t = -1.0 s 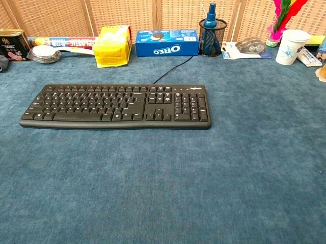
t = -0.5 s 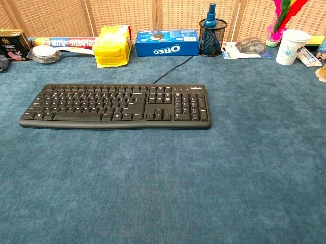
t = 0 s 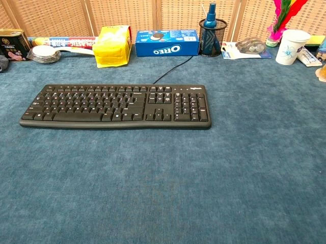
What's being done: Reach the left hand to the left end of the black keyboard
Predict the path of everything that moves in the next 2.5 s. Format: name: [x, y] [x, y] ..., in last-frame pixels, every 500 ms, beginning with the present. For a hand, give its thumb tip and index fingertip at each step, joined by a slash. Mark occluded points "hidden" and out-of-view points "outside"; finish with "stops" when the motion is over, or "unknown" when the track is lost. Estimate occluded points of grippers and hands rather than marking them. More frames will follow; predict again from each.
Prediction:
left robot hand: outside [34, 48]/[20, 67] [61, 71]/[43, 86] [71, 78]/[52, 92] [73, 77]/[55, 91] [35, 53]/[20, 73]

